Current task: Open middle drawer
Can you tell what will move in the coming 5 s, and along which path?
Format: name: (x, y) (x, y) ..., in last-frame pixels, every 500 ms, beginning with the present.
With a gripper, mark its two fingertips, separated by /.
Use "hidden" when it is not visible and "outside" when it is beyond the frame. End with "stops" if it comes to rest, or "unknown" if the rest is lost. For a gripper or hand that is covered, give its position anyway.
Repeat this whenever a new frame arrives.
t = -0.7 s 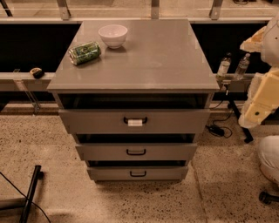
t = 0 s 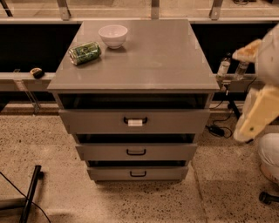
robot gripper: (233, 56)/(239, 138) (223, 75)/(228, 152) (213, 94)/(218, 166) (203, 112)/(208, 177) (193, 126)/(200, 186) (190, 137)/(195, 192) (187, 146)/(191, 196) (184, 152)/(188, 199) (175, 152)/(184, 198) (167, 150)/(179, 193) (162, 146)/(176, 188)

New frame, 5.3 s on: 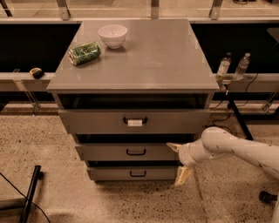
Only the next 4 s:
gray drawer with black handle: (136, 147) (136, 147) (136, 147) (136, 148) (136, 151) (136, 156) (136, 160) (136, 166) (136, 172)
robot gripper: (167, 144)/(177, 185) (169, 140)/(178, 179) (169, 139)/(177, 174) (170, 142)/(175, 169) (171, 149)/(175, 171) (171, 158)/(177, 180) (171, 166)/(179, 190) (172, 175)/(181, 201) (173, 185)/(183, 211)

